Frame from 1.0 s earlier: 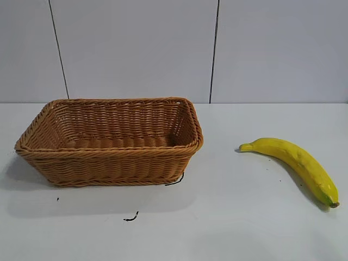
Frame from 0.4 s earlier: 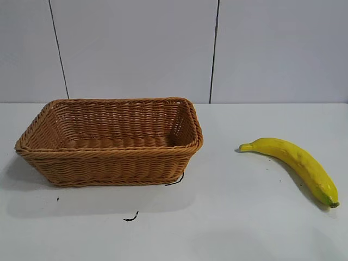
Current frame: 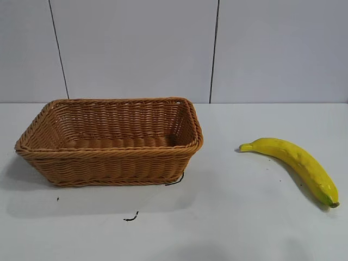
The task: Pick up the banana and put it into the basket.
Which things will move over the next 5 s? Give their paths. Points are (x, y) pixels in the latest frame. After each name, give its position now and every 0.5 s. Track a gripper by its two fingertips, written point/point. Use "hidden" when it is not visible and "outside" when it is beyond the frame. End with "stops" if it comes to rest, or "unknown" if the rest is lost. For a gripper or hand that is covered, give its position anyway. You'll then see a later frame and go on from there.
yellow banana: (297, 162) (297, 162) (297, 162) (297, 162) (297, 162) (297, 162) (297, 162) (297, 161) (308, 109) (269, 73) (226, 38)
black gripper: outside outside outside (298, 97)/(345, 96) (286, 128)/(330, 124) (276, 157)/(318, 152) (277, 168)/(316, 162) (287, 168)/(312, 161) (300, 118)/(325, 111) (261, 83)/(286, 74) (219, 49)/(243, 39)

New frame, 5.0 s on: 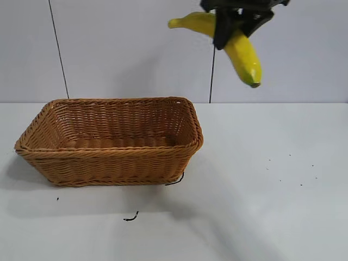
yellow banana: (226, 38) (157, 68) (124, 92) (123, 104) (115, 136) (113, 142) stops
black gripper: (219, 49)/(243, 39) (152, 78)/(174, 68) (120, 102)/(140, 91) (120, 113)/(140, 101) (110, 101)/(147, 84) (175, 89)/(217, 78) (251, 79)/(296, 77) (288, 85)/(337, 85) (312, 106)/(347, 107) outside outside

